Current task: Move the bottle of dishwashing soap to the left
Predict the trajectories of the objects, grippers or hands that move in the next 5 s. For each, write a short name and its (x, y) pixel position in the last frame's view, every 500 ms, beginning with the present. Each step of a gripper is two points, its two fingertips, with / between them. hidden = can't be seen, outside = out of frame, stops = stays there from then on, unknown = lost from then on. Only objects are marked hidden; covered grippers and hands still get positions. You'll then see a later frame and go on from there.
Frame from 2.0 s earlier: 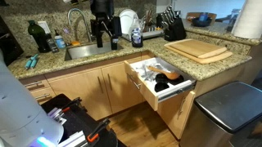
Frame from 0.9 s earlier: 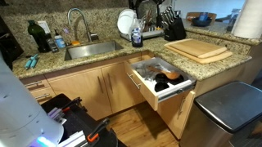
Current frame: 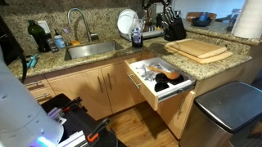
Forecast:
gripper: (164, 14)/(149, 17) (154, 10)/(143, 13) (148, 13)/(139, 16) (142, 13)/(136, 17) (136, 21)/(133, 24) (143, 14)/(140, 20) (144, 14)/(141, 21) (152, 18)/(147, 25) (148, 18)/(143, 26) (145, 18)/(141, 25) (143, 21)/(138, 28)

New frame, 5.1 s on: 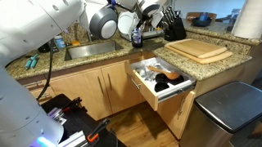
dish soap bottle with purple liquid: (137, 34) (137, 34) (136, 34) (136, 34) (136, 35) (135, 34) (137, 32) (150, 29) (153, 24) (140, 26) (123, 31)
gripper: (143, 22)/(138, 28) (141, 24)/(136, 31) (139, 26)/(134, 32) (138, 27)/(133, 33) (138, 28)/(134, 33) (138, 29)/(135, 32) (140, 29)/(137, 31) (150, 24)/(148, 27) (160, 13)/(157, 16) (140, 20)/(137, 23) (130, 26)/(127, 27)

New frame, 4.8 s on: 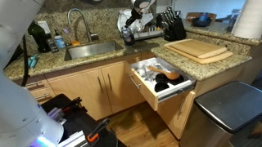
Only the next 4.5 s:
dish soap bottle with purple liquid: (126, 32) (117, 30) (106, 32) (101, 35) (101, 38) (103, 40) (104, 41) stops
gripper: (129, 26)/(127, 28) (120, 24)/(117, 25) (105, 24)/(102, 25) (104, 29)/(101, 31) (102, 33)/(99, 35) (103, 37)/(100, 38) (106, 36)/(103, 37) (107, 35)/(105, 37) (109, 33)/(106, 36) (111, 32)/(107, 35)

